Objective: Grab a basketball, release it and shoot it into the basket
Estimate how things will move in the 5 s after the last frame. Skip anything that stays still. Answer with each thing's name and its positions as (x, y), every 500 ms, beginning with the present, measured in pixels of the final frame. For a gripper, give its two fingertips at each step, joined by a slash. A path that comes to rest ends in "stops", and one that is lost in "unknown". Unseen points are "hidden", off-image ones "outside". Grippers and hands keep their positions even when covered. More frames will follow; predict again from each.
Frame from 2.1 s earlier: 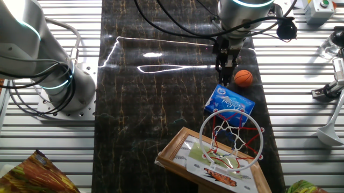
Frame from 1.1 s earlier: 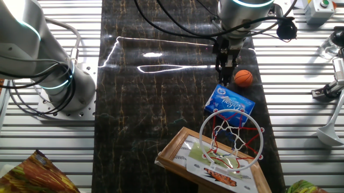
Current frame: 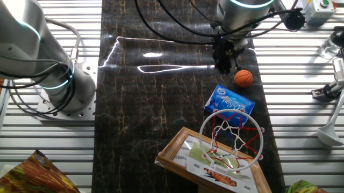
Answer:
gripper: (217, 66)/(221, 75) (219, 70)/(219, 70) (236, 73)/(236, 73) (244, 70)/(245, 72) (246, 68)/(252, 77) (246, 70)/(253, 78) (245, 68)/(255, 80) (245, 67)/(255, 80) (245, 68)/(255, 80) (246, 68)/(256, 81) (247, 72)/(256, 85)

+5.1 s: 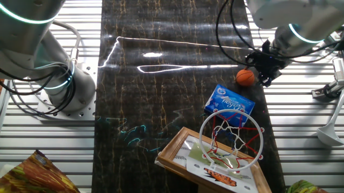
gripper: (247, 71)/(256, 84) (248, 68)/(256, 81) (244, 71)/(253, 84) (242, 72)/(251, 85) (242, 73)/(250, 84) (243, 71)/(250, 81) (247, 69)/(255, 80) (244, 74)/(254, 85) stops

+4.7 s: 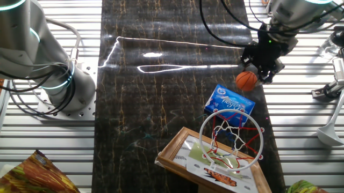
small orange basketball: (246, 81) (247, 81) (248, 81) (252, 84) (256, 86) (257, 108) (245, 122) (235, 130) (230, 134) stops
gripper: (245, 74)/(255, 84) (244, 74)/(255, 83) (245, 74)/(256, 83) (250, 72)/(262, 81) (253, 74)/(267, 84) (253, 92)/(270, 104) (242, 108)/(259, 121) (231, 118)/(247, 131) (227, 123)/(242, 135) stops

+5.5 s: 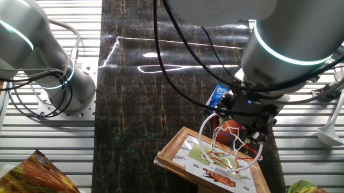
gripper: (224, 123)/(244, 138) (223, 116)/(242, 132) (229, 101)/(233, 106) (228, 92)/(228, 92) (233, 79)/(233, 79) (244, 75)/(244, 75) (250, 68)/(250, 68) (252, 67)/(252, 67) (246, 82)/(246, 82) (243, 86)/(243, 86) (243, 86)/(243, 86)

